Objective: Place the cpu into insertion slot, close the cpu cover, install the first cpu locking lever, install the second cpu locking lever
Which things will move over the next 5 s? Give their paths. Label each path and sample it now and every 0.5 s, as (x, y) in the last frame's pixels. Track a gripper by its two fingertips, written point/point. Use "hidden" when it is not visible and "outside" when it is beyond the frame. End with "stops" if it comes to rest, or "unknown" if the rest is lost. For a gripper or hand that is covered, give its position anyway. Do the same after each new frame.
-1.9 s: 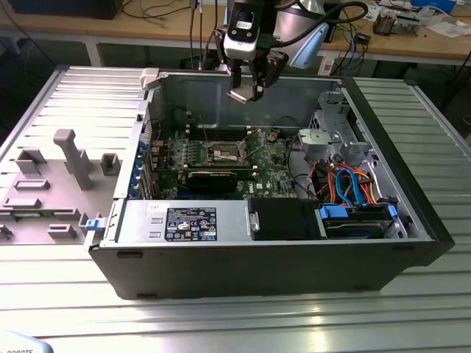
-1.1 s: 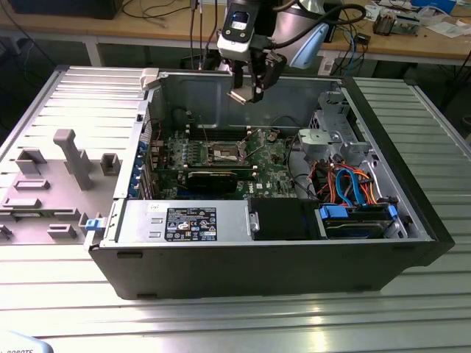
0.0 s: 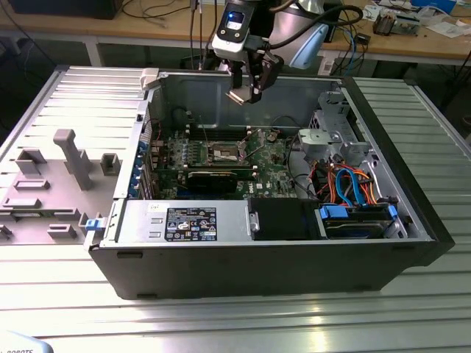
silver CPU chip: (241, 93) (240, 94) (240, 94) (238, 98) (236, 101) (236, 101) (235, 102) (233, 103) (232, 106) (231, 109) (230, 112)
gripper: (253, 101)/(237, 90) (252, 101)/(236, 90) (251, 102)/(236, 90) (249, 106)/(235, 93) (246, 109)/(234, 97) (246, 110)/(234, 97) (245, 110)/(234, 97) (242, 111)/(232, 98) (241, 114)/(231, 101) (240, 119)/(232, 106) (236, 123)/(230, 109)

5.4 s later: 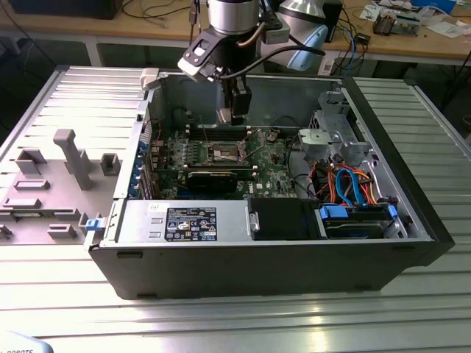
silver CPU chip: (229, 115) (229, 117) (229, 119) (229, 121) (229, 124) (229, 128) (229, 131) stops
gripper: (236, 124)/(230, 110) (235, 125)/(231, 111) (235, 127)/(232, 113) (234, 130)/(231, 116) (233, 135)/(232, 121) (233, 139)/(232, 125) (233, 141)/(232, 127) (233, 142)/(232, 128) (233, 142)/(232, 128) (233, 142)/(232, 128) (228, 144)/(227, 130)

